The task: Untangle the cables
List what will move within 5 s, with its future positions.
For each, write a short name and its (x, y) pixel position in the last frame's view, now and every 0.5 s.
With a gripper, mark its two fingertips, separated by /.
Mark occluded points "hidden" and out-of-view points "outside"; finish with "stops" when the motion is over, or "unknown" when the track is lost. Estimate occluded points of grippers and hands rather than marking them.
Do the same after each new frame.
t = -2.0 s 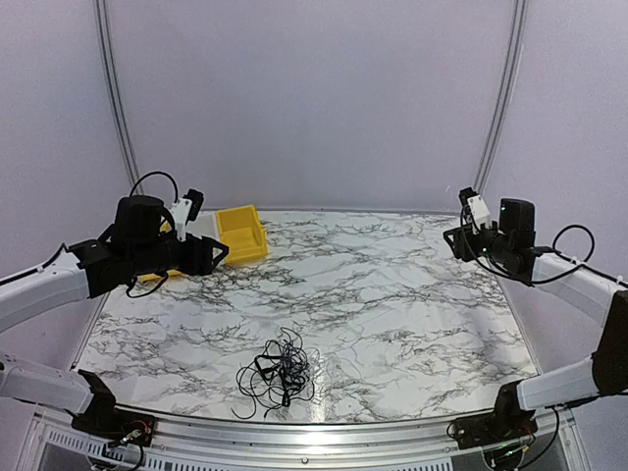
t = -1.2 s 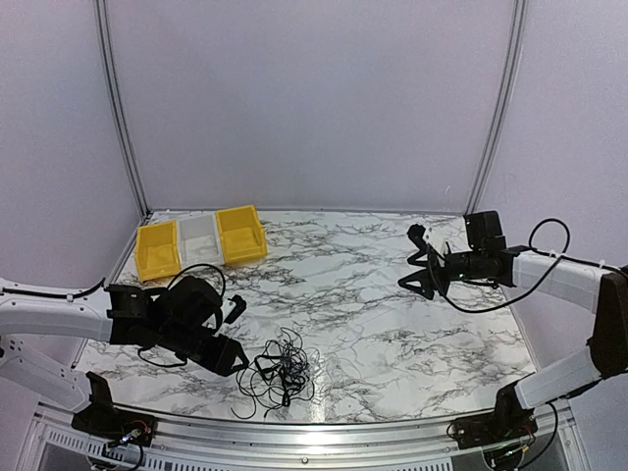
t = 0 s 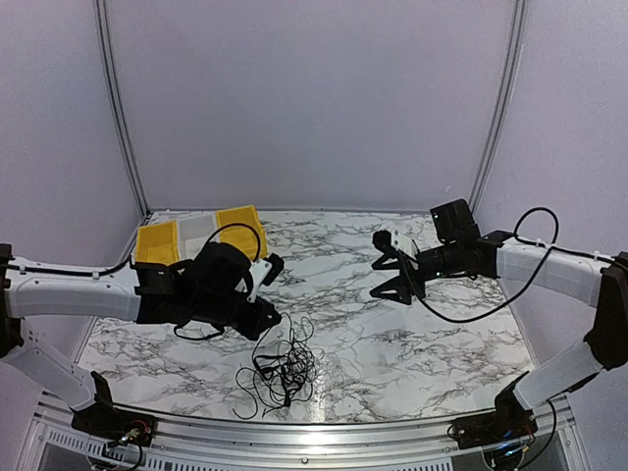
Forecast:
thin black cable: (276, 355) (293, 284) (266, 203) (226, 185) (177, 196) (154, 204) (167, 198) (152, 175) (143, 187) (150, 218) (153, 230)
flat thick black cable: (279, 374) (288, 366) (286, 354) (290, 363) stops
thin black cable: (268, 389) (293, 387) (302, 369) (305, 377) stops
coiled thin black cable: (297, 363) (329, 361) (330, 345) stops
thin white cable: (302, 369) (324, 363) (322, 352) (317, 348) stops
thin white cable: (311, 370) (339, 368) (340, 360) (339, 356) stops
robot's left gripper: (279, 320)/(280, 320) (293, 233)/(293, 233) (218, 58)/(219, 58) (191, 95)/(192, 95) (154, 128)/(154, 128) (132, 139)/(132, 138) (141, 153)/(141, 153) (126, 112)/(126, 112) (119, 124)/(119, 124) (134, 176)/(135, 176) (132, 208)/(132, 208)
robot's right gripper: (372, 294)/(374, 268) (311, 312)/(311, 278) (306, 343)/(307, 332) (316, 317)/(318, 298) (367, 288)/(370, 256) (387, 286)/(394, 260) (386, 291)/(394, 265) (386, 294)/(393, 269) (386, 298)/(393, 273) (386, 301)/(393, 276) (386, 307)/(392, 283)

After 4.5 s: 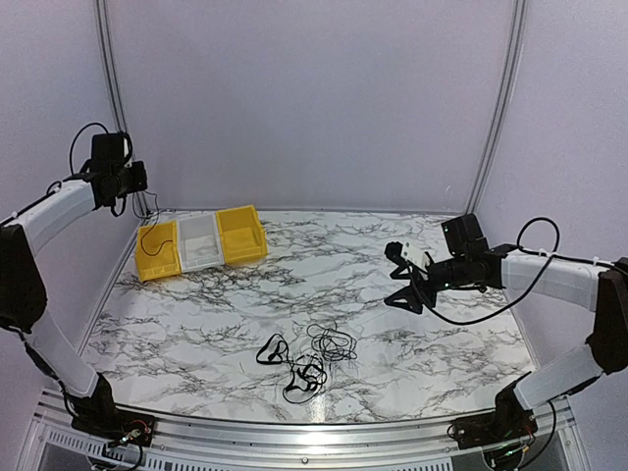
thin black cable: (150, 218) (153, 230) (155, 241) (157, 251) stops
flat thick black cable: (290, 365) (290, 365) (290, 365) (290, 365) (290, 365) (290, 365) (290, 365) (290, 365) (290, 355) (277, 297) (239, 217)
thin black cable: (305, 379) (305, 379) (305, 379) (305, 379) (305, 379) (305, 379) (305, 379) (305, 379) (304, 378) (292, 365) (266, 327)
robot's left gripper: (134, 176)/(135, 176) (132, 208)/(132, 208) (147, 220)/(147, 220) (161, 238)/(161, 238) (149, 240)/(164, 236) (144, 217)/(166, 210) (249, 297)/(268, 307) (264, 329)/(277, 340) (272, 329)/(273, 330) (256, 213)/(256, 213) (219, 121)/(219, 121)
robot's right gripper: (386, 301)/(393, 276) (386, 307)/(392, 283) (387, 311)/(392, 288) (387, 314)/(391, 292) (387, 310)/(391, 289) (368, 311)/(371, 288) (340, 338)/(340, 312) (336, 352)/(334, 326) (334, 355)/(333, 332) (332, 346)/(333, 338) (339, 337)/(340, 331)

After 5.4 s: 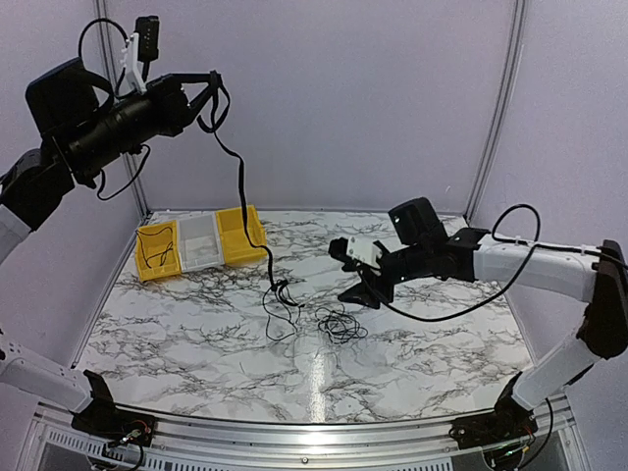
flat thick black cable: (239, 184) (254, 191) (250, 167) (231, 124) (187, 170) (190, 178) (134, 183) (148, 183) (139, 194) (143, 228) (151, 242)
thin black cable: (282, 314) (280, 323) (279, 331) (276, 356) stops
robot's left gripper: (220, 79)/(220, 79) (257, 109)/(257, 109) (244, 58)/(244, 58) outside (180, 33)/(180, 33) (148, 97)/(148, 97) (126, 81)/(126, 81) (120, 104)/(120, 104) (110, 116)/(111, 116) (124, 174)/(124, 174) (136, 208)/(137, 208)
robot's right gripper: (340, 299)/(344, 271) (303, 317)/(305, 287) (270, 328)/(271, 319) (283, 329)/(285, 324) (315, 302)/(319, 295) (353, 297)/(358, 279) (377, 285)/(384, 269) (377, 287)/(384, 271) (377, 290)/(384, 274) stops

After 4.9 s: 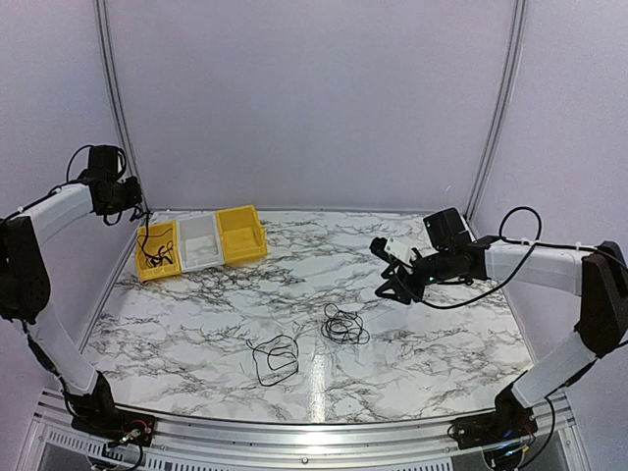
flat thick black cable: (150, 240) (155, 246) (157, 249) stops
thin black cable: (275, 359) (275, 359) (275, 359) (275, 359) (275, 359) (275, 359) (275, 359) (275, 349) (276, 338) (276, 306) (221, 192)
robot's left gripper: (133, 197)/(133, 197) (148, 221)/(149, 221) (157, 232)/(157, 232) (158, 235)/(159, 235) (141, 222)/(153, 219) (162, 226)/(176, 222) (222, 326)/(240, 328) (232, 342)/(249, 349) (261, 325)/(261, 325) (259, 240)/(259, 240) (181, 52)/(181, 52)
robot's right gripper: (378, 293)/(384, 276) (377, 300)/(383, 284) (377, 302)/(383, 286) (378, 305)/(383, 290) (378, 306)/(383, 290) (378, 307)/(382, 291) (366, 316)/(369, 300) (365, 320)/(368, 304) (352, 327)/(354, 310) (313, 336)/(314, 331) (312, 332)/(312, 332)

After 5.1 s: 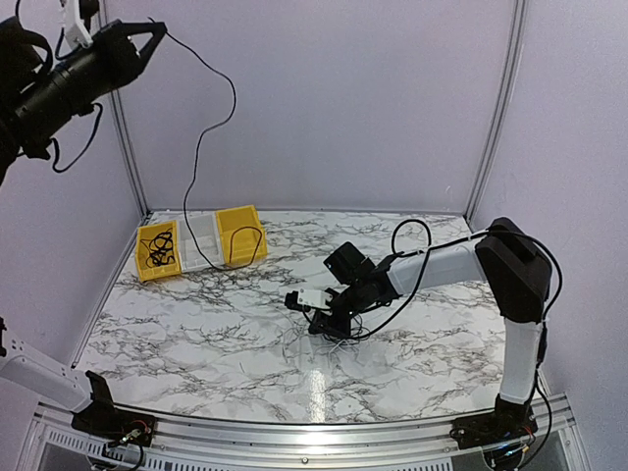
thin black cable: (209, 172) (195, 178) (165, 195) (151, 185) (138, 187) (136, 213) (142, 228) (146, 240) (147, 247) (149, 251) (149, 252)
robot's left gripper: (167, 30)/(167, 30) (156, 47)/(157, 47) (130, 101)/(130, 101) (113, 97)/(113, 97) (102, 90)/(102, 90) (102, 129)/(102, 129) (121, 156)/(121, 156) (137, 206)/(137, 206) (147, 219)/(147, 219) (156, 238)/(156, 238) (153, 245)/(157, 244)
robot's right gripper: (312, 332)/(312, 332) (316, 338)/(317, 328) (346, 288)/(350, 266) (364, 309)/(368, 289) (363, 315)/(367, 295) (363, 317)/(367, 298) (363, 322)/(367, 302) (364, 327)/(367, 308) (365, 330)/(368, 311) stops

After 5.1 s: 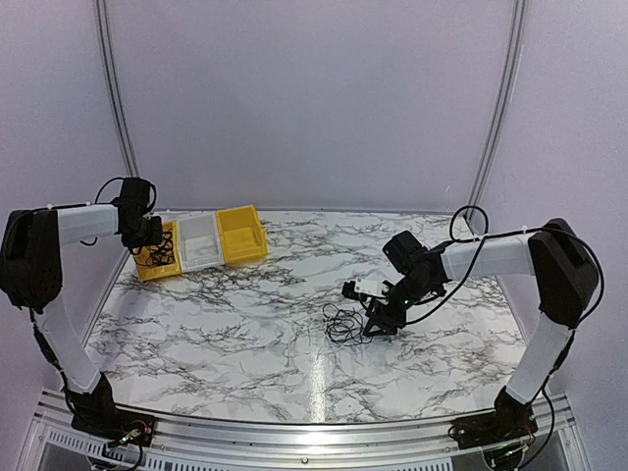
coiled thin black cable: (345, 327) (345, 327) (345, 327) (345, 327) (345, 327) (345, 325) (332, 316) (279, 300) (303, 267) (298, 307) (295, 320)
thin white cable: (310, 339) (310, 339) (310, 339) (310, 339) (310, 339) (311, 335) (312, 307) (290, 252) (289, 153) (314, 141) (320, 125)
thin white cable: (341, 339) (341, 339) (341, 339) (341, 339) (341, 339) (341, 338) (330, 330) (284, 315) (321, 306) (317, 322) (318, 320)
robot's left gripper: (144, 238)/(157, 236) (150, 208)/(168, 205) (255, 278)/(270, 285) (280, 312)/(299, 322) (306, 305)/(315, 313) (308, 315)/(310, 317) (306, 267)/(307, 267) (288, 205)/(288, 205) (276, 50)/(276, 50) (311, 80)/(312, 80) (315, 72)/(315, 72)
robot's right gripper: (366, 334)/(369, 315) (367, 323)/(371, 305) (376, 291)/(380, 277) (370, 309)/(374, 295) (368, 312)/(372, 298) (369, 312)/(372, 298) (342, 319)/(345, 304) (340, 323)/(344, 312) (345, 269)/(349, 250) (311, 269)/(312, 241) (291, 282)/(293, 267)

